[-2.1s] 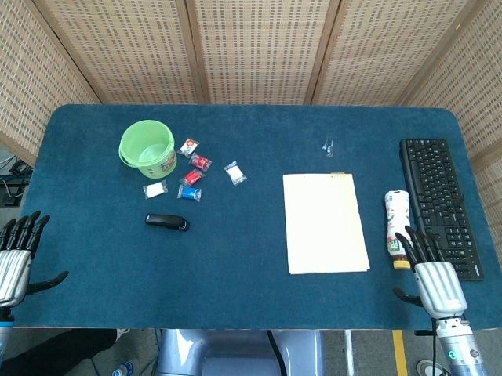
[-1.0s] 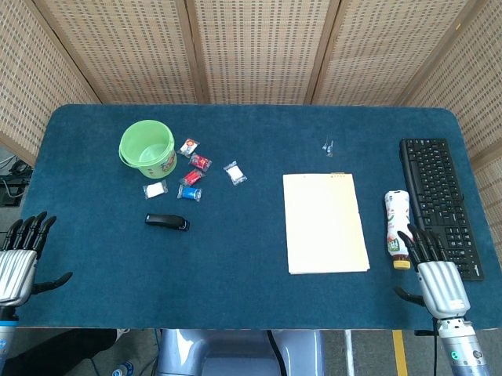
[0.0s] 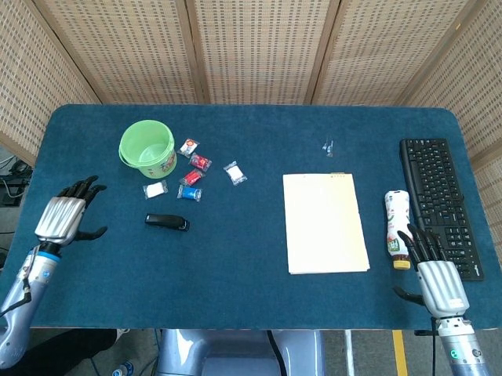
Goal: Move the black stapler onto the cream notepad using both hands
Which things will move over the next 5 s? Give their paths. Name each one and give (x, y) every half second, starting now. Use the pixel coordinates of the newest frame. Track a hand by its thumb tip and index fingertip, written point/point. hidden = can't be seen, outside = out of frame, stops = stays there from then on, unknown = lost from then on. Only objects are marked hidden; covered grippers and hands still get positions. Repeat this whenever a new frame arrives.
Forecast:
black stapler: (167, 222) (167, 222) (167, 222) (167, 222) (172, 218) (192, 205) (230, 199) (263, 210) (261, 221) stops
left hand: (107, 228)/(106, 187) (133, 226)/(136, 197) (148, 226)/(151, 203) (162, 227)/(166, 207) (173, 224)/(175, 206) (194, 214)/(196, 196) (232, 207)/(238, 190) (267, 216)/(275, 200) (271, 225)/(277, 209) (266, 224)/(276, 193) (222, 214)/(234, 168)
right hand: (393, 287)/(398, 230) (395, 287)/(401, 230) (396, 286)/(402, 229) (397, 285)/(404, 228) (398, 285)/(406, 227) (400, 284)/(409, 227) (406, 282)/(419, 223) (412, 280)/(430, 221) (417, 279)/(433, 220) (418, 278)/(436, 219) (413, 279)/(430, 221)

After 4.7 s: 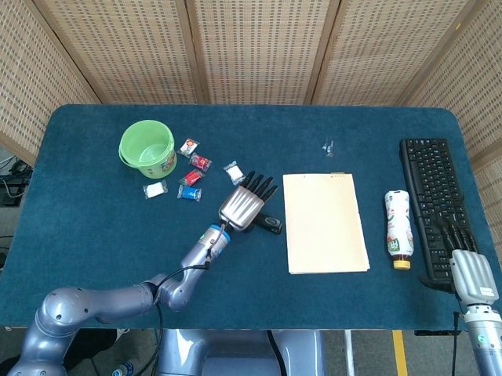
left hand: (262, 224)/(277, 186) (195, 208)/(206, 156) (126, 218)/(120, 163) (85, 254)/(73, 199) (72, 256)/(58, 202) (69, 253)/(55, 199) stops
right hand: (418, 278)/(436, 219) (410, 280)/(425, 222) (408, 280)/(420, 223) (390, 275)/(396, 218) (331, 245)/(328, 203) (274, 236)/(268, 200) (264, 234)/(260, 201) (267, 235)/(265, 204) (264, 231)/(262, 206) (267, 231)/(267, 211) (276, 227)/(275, 208)

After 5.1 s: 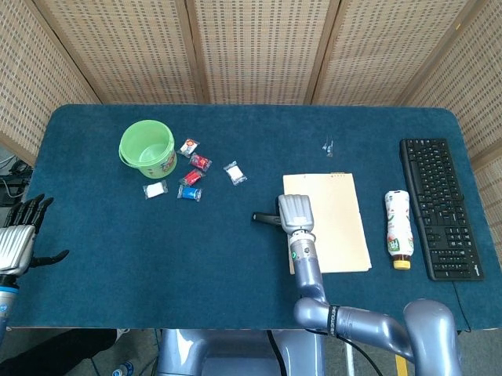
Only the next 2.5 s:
black stapler: (273, 220) (301, 213) (319, 214) (324, 219) stops
right hand: (278, 226)/(277, 207) (304, 221)/(307, 202) (322, 223)/(328, 205) (325, 229)/(334, 212) (327, 233)/(334, 205) (340, 229)/(352, 183)

